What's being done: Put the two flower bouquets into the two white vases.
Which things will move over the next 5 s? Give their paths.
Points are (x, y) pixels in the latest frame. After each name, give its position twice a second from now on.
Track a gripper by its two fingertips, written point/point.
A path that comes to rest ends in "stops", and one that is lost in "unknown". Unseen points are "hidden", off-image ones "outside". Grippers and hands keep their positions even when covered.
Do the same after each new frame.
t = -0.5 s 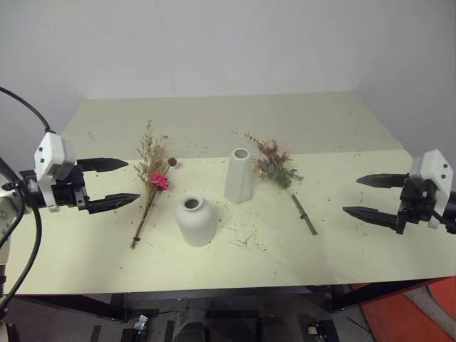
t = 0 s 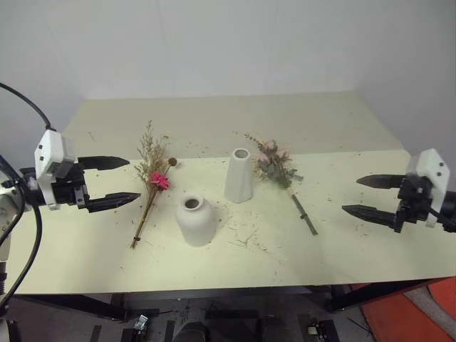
pale pink rose bouquet: (279, 171) (277, 169) (275, 167) (281, 117) (291, 37) (244, 27) (224, 40) (225, 61) (227, 83) (228, 100) (235, 101)
magenta daisy bouquet with dried grass: (151, 177) (146, 178) (141, 179) (140, 180) (140, 180) (140, 180) (140, 180) (140, 180) (140, 180) (140, 180) (147, 177)
left gripper: (130, 162)/(141, 194) (138, 161)/(147, 193) (145, 159)/(153, 191) (149, 157)/(157, 190) (152, 152)/(159, 186) (153, 152)/(160, 186) (153, 152)/(161, 187) (153, 153)/(161, 186) (153, 153)/(162, 186) (151, 154)/(160, 185) (127, 179)/(146, 199)
right gripper: (356, 181)/(341, 207) (322, 174)/(314, 199) (287, 167)/(286, 192) (280, 136)/(281, 151) (279, 85)/(276, 88) (232, 68)/(229, 70) (219, 95)/(216, 97) (226, 111)/(218, 118) (237, 129)/(221, 142) (252, 152)/(233, 172) (270, 143)/(256, 169)

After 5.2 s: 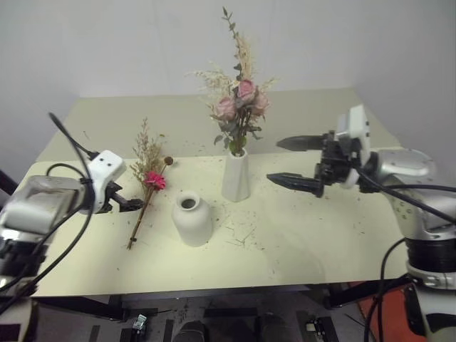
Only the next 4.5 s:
magenta daisy bouquet with dried grass: (148, 176) (140, 165) (134, 129) (160, 72) (197, 74) (187, 94) (177, 114) (182, 136) (199, 150) (194, 151)
left gripper: (122, 188)/(143, 204) (130, 183)/(142, 199) (140, 158)/(144, 169) (173, 117)/(176, 119) (210, 119)/(214, 122) (203, 140)/(210, 146) (197, 161)/(206, 169) (168, 174)/(182, 195) (139, 180)/(148, 202) (129, 177)/(138, 202)
right gripper: (276, 144)/(266, 175) (292, 154)/(286, 187) (307, 165)/(304, 198) (309, 176)/(310, 210) (311, 184)/(313, 221) (310, 182)/(312, 219) (310, 180)/(311, 217) (309, 179)/(310, 216) (313, 182)/(312, 215) (320, 185)/(316, 215)

